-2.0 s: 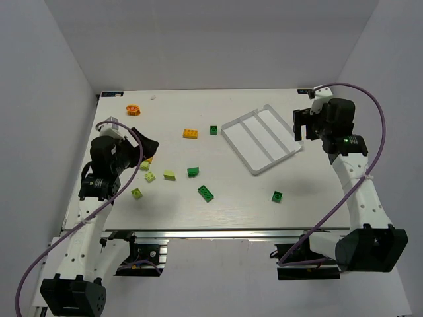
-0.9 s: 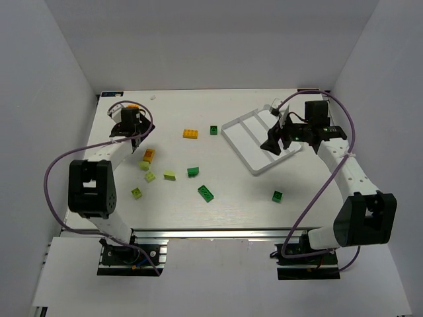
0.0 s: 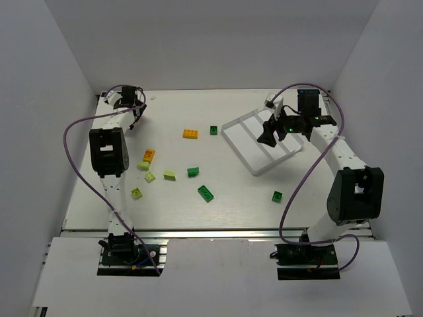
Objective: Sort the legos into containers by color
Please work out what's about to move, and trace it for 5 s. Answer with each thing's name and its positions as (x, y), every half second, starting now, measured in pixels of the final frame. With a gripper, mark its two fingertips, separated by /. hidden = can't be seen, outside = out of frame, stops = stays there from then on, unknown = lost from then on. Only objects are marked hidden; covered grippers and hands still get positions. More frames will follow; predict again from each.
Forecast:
robot's left gripper: (130, 124)/(139, 110) (131, 117)/(138, 101) (132, 115)/(135, 104) (139, 120)/(141, 117) (130, 114)/(136, 100) (129, 116)/(135, 102) (130, 115)/(134, 102) (131, 114)/(134, 104) (134, 114)/(136, 106) (138, 124)/(142, 116) (134, 126)/(139, 112)

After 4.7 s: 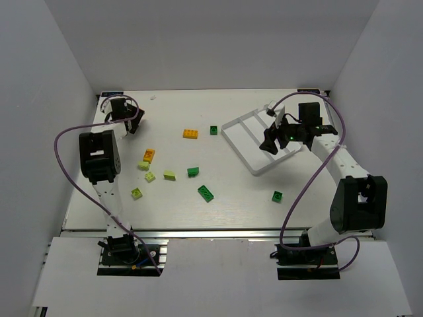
rounded orange lego: hidden (137, 114) (138, 112) (141, 111) (143, 111) (143, 111) (143, 111) (143, 111) (144, 111) (147, 111) (158, 116)
robot's left gripper: (136, 126)/(142, 114) (129, 124)/(133, 107) (132, 116)/(133, 100) (137, 116)/(139, 104) (139, 118)/(142, 109) (141, 121)/(145, 113) (139, 124)/(141, 112) (133, 120)/(133, 119) (129, 109)/(129, 109) (142, 107)/(142, 107) (156, 113)/(156, 113)

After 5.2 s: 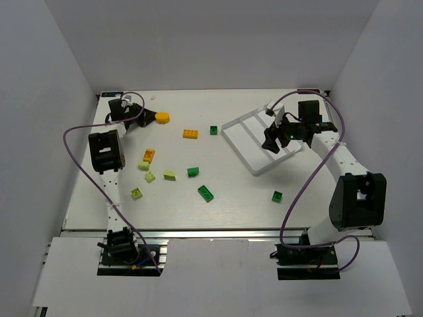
rounded orange lego: (162, 118) (174, 129) (174, 129) (174, 129) (174, 129) (173, 130) (175, 122) (220, 125) (237, 135) (241, 141) (241, 141)
robot's left gripper: (160, 116)/(160, 116) (168, 130)/(168, 128) (154, 126)/(159, 118) (160, 131)/(173, 124) (165, 129)/(180, 126) (167, 128)/(181, 128) (167, 127)/(177, 127) (219, 108)/(228, 106) (236, 137)/(245, 136) (236, 132)/(249, 130) (220, 129)/(220, 129)
robot's right gripper: (262, 146)/(271, 134) (262, 146)/(271, 133) (263, 148)/(271, 136) (262, 149)/(271, 136) (263, 149)/(271, 136) (263, 149)/(272, 136) (263, 151)/(272, 137) (276, 134)/(276, 134) (273, 137)/(281, 132) (264, 154)/(275, 141) (254, 165)/(257, 147)

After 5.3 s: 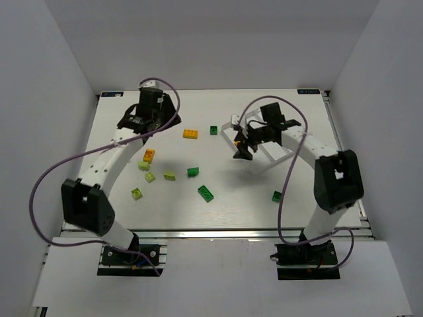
orange eight-stud lego: (190, 134) (190, 134) (191, 134) (193, 134) (193, 133) (193, 133) (194, 134) (206, 123) (227, 119) (237, 129) (235, 135)
robot's left gripper: (168, 124)/(181, 119) (141, 161)/(160, 151) (136, 165)/(155, 155) (137, 165)/(156, 155) (137, 166)/(157, 155) (138, 166)/(158, 156) (139, 164)/(158, 154) (142, 161)/(162, 155) (137, 157)/(157, 153) (133, 151)/(152, 149) (144, 155)/(156, 154)
robot's right gripper: (233, 157)/(234, 141) (194, 143)/(199, 128) (192, 143)/(198, 127) (188, 135)/(193, 119) (188, 137)/(193, 121) (191, 136)/(200, 123) (191, 135)/(199, 126) (202, 133)/(209, 123) (231, 125)/(239, 115) (234, 136)/(244, 126) (237, 133)/(248, 122)

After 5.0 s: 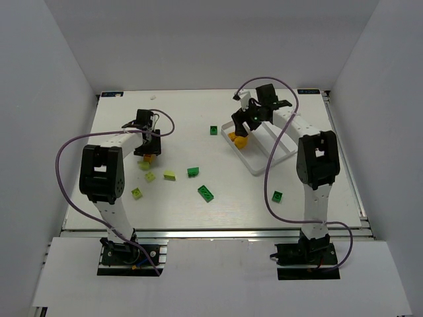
orange rectangular lego: (149, 156) (154, 152) (221, 130) (250, 135) (253, 151) stops
small dark green square lego: (277, 197) (277, 197) (277, 197) (277, 197) (277, 197) (277, 197) (277, 197) hidden hidden hidden (278, 146)
dark green lego brick: (193, 172) (193, 172) (193, 172) (193, 172) (193, 172) (193, 172) (193, 172) (193, 172) (193, 172) (195, 171) (201, 165)
robot's left gripper: (143, 155)/(156, 154) (152, 150)/(159, 150) (221, 124)/(226, 123) (248, 135)/(254, 135) (248, 139)/(252, 139) (203, 138)/(218, 137) (196, 165)/(211, 161) (190, 166)/(206, 160) (189, 169)/(205, 160) (189, 176)/(204, 167) (193, 172)/(202, 167)
robot's right gripper: (236, 134)/(248, 123) (245, 129)/(257, 118) (261, 131)/(261, 131) (269, 130)/(270, 130) (263, 154)/(267, 140) (275, 197)/(281, 182) (275, 198)/(280, 189) (270, 193)/(273, 187) (266, 151)/(272, 146) (271, 144)/(278, 140) (264, 140)/(278, 131)

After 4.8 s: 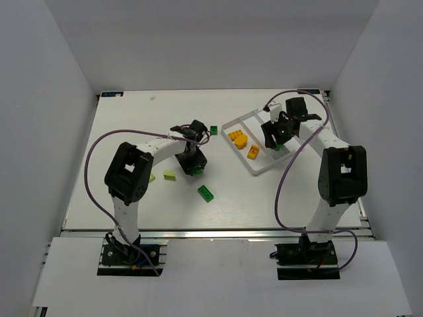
dark green lego brick: (196, 170) (208, 157) hidden hidden (266, 141) stops
robot's left gripper: (192, 174)/(202, 169) (213, 154)/(223, 150) (255, 129)/(263, 126) (259, 129)/(267, 126) (257, 126)/(266, 122) (180, 113)/(193, 109) (165, 165)/(180, 158) (160, 172)/(175, 163) (161, 173)/(176, 164) (167, 173)/(182, 165) (183, 187)/(197, 181)
robot's right gripper: (267, 145)/(278, 139) (266, 139)/(280, 127) (269, 143)/(284, 133) (269, 147)/(284, 136) (265, 150)/(277, 137) (241, 136)/(247, 120) (212, 130)/(214, 113) (213, 132)/(214, 116) (213, 135)/(212, 125) (211, 136)/(211, 129) (230, 107)/(233, 101)

